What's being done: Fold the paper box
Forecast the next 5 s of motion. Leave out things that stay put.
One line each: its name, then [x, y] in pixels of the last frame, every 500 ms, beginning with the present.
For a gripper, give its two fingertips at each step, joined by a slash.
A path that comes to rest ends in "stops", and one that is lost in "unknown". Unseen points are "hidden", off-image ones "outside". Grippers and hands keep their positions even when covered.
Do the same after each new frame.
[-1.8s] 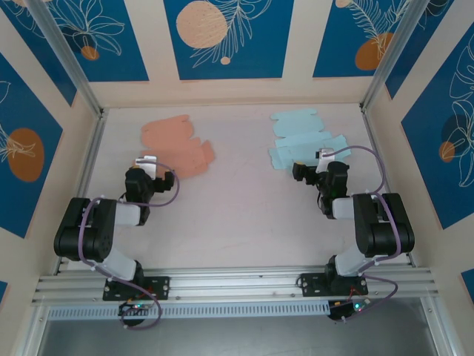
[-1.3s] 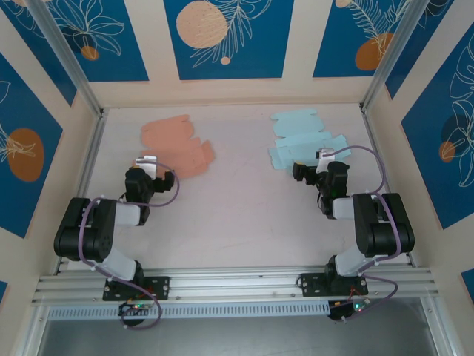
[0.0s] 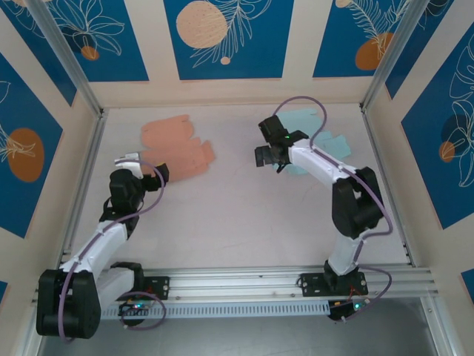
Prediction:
light blue paper box: [305, 143] [305, 143] [305, 143] [295, 151] [283, 161] [270, 171] [270, 171] [270, 171] [273, 171] [277, 171] [284, 171]
robot's left gripper: [136, 168]/[161, 164] [138, 169]/[163, 166] [139, 170]/[164, 166] [139, 167]/[164, 164] [150, 145]/[173, 140] [193, 151]/[215, 153] [207, 154]/[226, 158] [213, 156]/[231, 162] [221, 166]/[234, 171] [231, 172]/[238, 175] [238, 178]/[243, 180]
robot's right gripper: [265, 158]/[289, 155] [261, 161]/[284, 157] [265, 158]/[280, 154] [276, 154]/[276, 154] [256, 185]/[256, 184] [253, 209]/[266, 197] [279, 201]/[303, 207] [283, 217]/[304, 232] [281, 209]/[299, 227] [283, 208]/[298, 224] [284, 205]/[296, 220]

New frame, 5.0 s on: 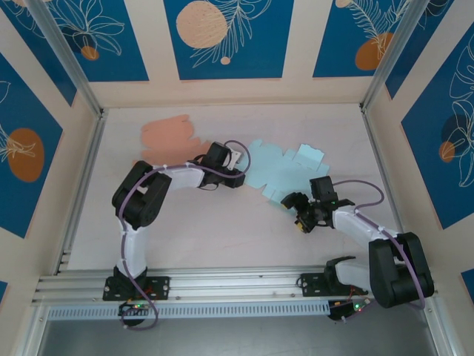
light blue paper box: [284, 171] [282, 168] [281, 165] [278, 162] [276, 151] [266, 135] [250, 124] [244, 132] [242, 143] [242, 154] [243, 164]
robot's left gripper: [238, 178]/[243, 180] [236, 179]/[241, 181] [236, 179]/[241, 181] [236, 179]/[241, 181] [231, 162]/[242, 167] [232, 104]/[244, 119] [233, 88]/[238, 103] [210, 95]/[213, 111] [219, 111]/[219, 111] [226, 132]/[226, 132] [222, 142]/[222, 142]
robot's right gripper: [284, 205]/[296, 220] [300, 182]/[311, 194] [303, 183]/[312, 195] [302, 184]/[307, 190] [307, 169]/[307, 169] [290, 149]/[290, 149] [275, 136]/[275, 136] [275, 139]/[276, 139] [278, 140]/[279, 139] [294, 138]/[294, 137] [280, 138]/[281, 138]

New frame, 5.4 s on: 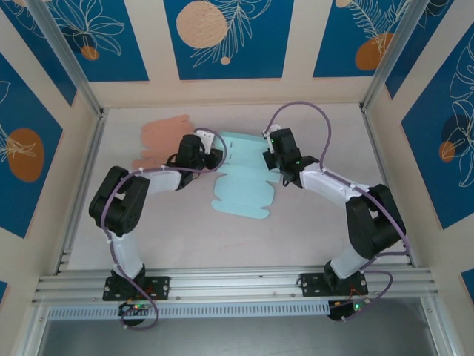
light blue paper box: [243, 173] [234, 175] [234, 175] [238, 174] [242, 172] [245, 173] [248, 173] [249, 173] [250, 171] [251, 171] [256, 165]
robot's left gripper: [219, 151]/[222, 152] [199, 133]/[219, 143] [215, 131]/[222, 150] [215, 132]/[220, 146] [223, 142]/[223, 142] [226, 145]/[226, 145] [231, 143]/[231, 143] [237, 150]/[237, 150] [237, 144]/[237, 144] stops
robot's right gripper: [274, 148]/[274, 148] [259, 154]/[260, 154] [257, 147]/[258, 146] [256, 146]/[257, 146] [260, 144]/[261, 143] [259, 155]/[270, 148] [287, 137]/[301, 140] [269, 148]/[282, 155] [261, 141]/[274, 149] [258, 141]/[267, 148] [275, 146]/[283, 154]

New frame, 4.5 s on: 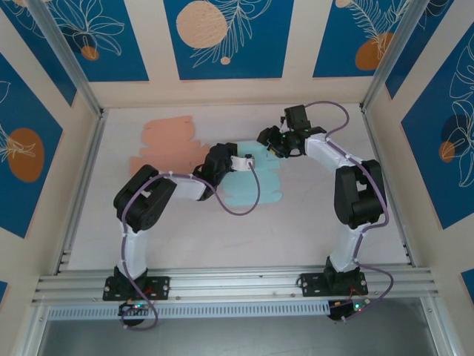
light blue paper box: [251, 171] [256, 165] [259, 160] [258, 161] [258, 161] [257, 162] [256, 163] [254, 164] [253, 167] stops
robot's right gripper: [258, 141]/[267, 148] [276, 146]/[284, 154] [287, 170]/[294, 177] [284, 154]/[291, 161] [280, 151]/[287, 158] [277, 150]/[285, 157] [273, 151]/[276, 153] [265, 151]/[270, 154] [265, 156]/[269, 159] [281, 153]/[287, 157] [297, 128]/[301, 132]

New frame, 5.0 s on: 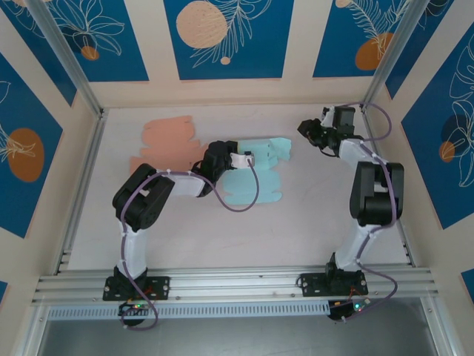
light blue paper box: [252, 168] [251, 169] [250, 171] [249, 171] [249, 170] [249, 168] [249, 167] [245, 170] [241, 178] [240, 182] [240, 183]
robot's left gripper: [238, 144]/[238, 144] [238, 144]/[238, 144] [238, 144]/[238, 144] [238, 144]/[238, 144] [238, 145]/[238, 145] [237, 145]/[237, 145] [237, 144]/[237, 144] [221, 116]/[238, 139] [165, 133]/[191, 135] [183, 148]/[205, 150] [187, 156]/[207, 156]
robot's right gripper: [298, 128]/[302, 132] [283, 139]/[286, 143] [277, 148]/[280, 152] [270, 159]/[274, 162] [266, 159]/[271, 162] [264, 155]/[270, 156] [265, 154]/[268, 154] [264, 157]/[265, 157] [262, 162]/[264, 161] [264, 167]/[266, 167] [263, 168]/[264, 168]

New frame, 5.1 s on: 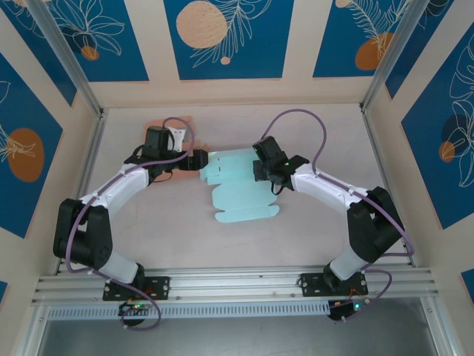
robot's left gripper: [188, 157]/[207, 158] [198, 155]/[218, 158] [196, 154]/[217, 157] [189, 183]/[208, 180] [203, 180]/[220, 177] [208, 177]/[224, 175] [213, 171]/[229, 171] [198, 177]/[218, 174] [203, 184]/[222, 180] [210, 174]/[223, 172] [210, 173]/[224, 174]

